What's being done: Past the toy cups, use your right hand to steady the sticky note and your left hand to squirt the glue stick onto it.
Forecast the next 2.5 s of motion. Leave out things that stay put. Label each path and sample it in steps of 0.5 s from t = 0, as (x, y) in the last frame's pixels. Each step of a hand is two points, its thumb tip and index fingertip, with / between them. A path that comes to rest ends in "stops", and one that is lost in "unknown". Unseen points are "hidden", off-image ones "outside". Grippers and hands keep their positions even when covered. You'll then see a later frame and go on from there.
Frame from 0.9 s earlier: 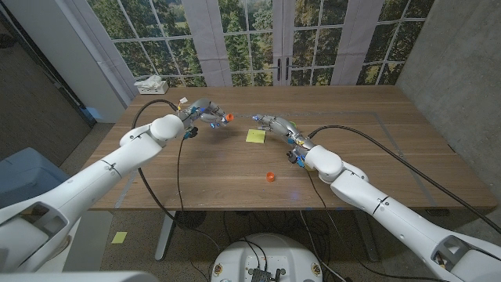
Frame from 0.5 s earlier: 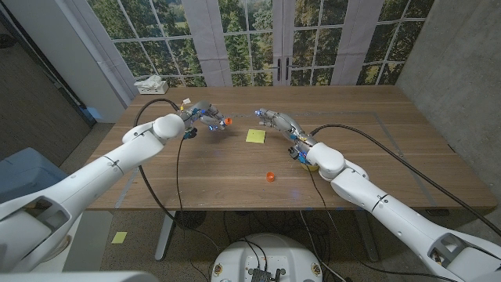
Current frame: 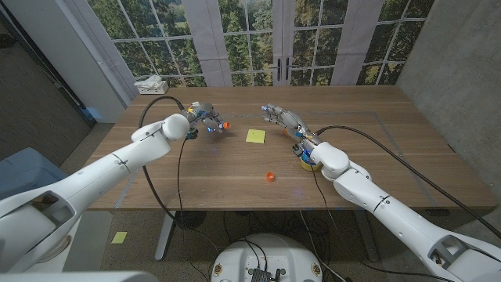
glue stick with orange end: (217, 123) (215, 125) (215, 124) (220, 136) (217, 146) (211, 154)
left hand: (221, 128)/(222, 121) (218, 132)/(221, 123) (218, 128)/(223, 119) (218, 119)/(224, 113) (222, 114)/(221, 104) (228, 110)/(217, 96)
right hand: (264, 118)/(262, 108) (271, 118)/(269, 107) (275, 118)/(273, 107) (277, 118)/(276, 106) (279, 118)/(278, 106) (280, 118)/(280, 106)

